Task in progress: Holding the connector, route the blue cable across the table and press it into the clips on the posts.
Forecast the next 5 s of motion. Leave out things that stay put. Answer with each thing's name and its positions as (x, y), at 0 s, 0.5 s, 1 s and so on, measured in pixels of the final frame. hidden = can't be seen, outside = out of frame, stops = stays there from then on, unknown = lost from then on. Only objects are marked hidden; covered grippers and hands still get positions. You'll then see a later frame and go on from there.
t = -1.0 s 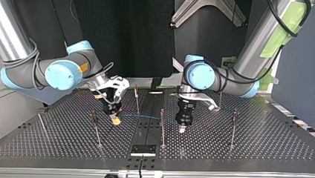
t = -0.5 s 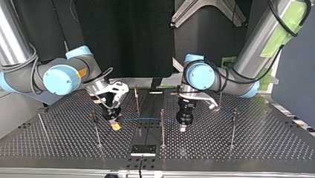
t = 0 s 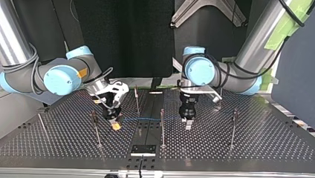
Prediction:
blue cable: (183, 116) (180, 110) (178, 107) (176, 105) (176, 105) (175, 105) (175, 105) (175, 107) (174, 108) (175, 107) (175, 104)
robot's left gripper: (186, 124) (176, 109) (168, 102) (152, 103) (136, 102) (141, 113) (141, 120) (141, 130) (143, 128) (146, 125) (150, 114)
robot's right gripper: (119, 122) (120, 122) (119, 122) (117, 123) (114, 123) (113, 123) (113, 124) (113, 124) (112, 124) (112, 124) (116, 120)

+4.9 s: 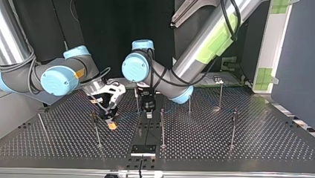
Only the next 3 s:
robot's left gripper: (150, 116) (147, 105) (146, 99) (149, 88) (148, 79) (142, 88) (146, 93)
robot's right gripper: (115, 122) (117, 110) (119, 98) (120, 91) (121, 85) (119, 87) (116, 89)

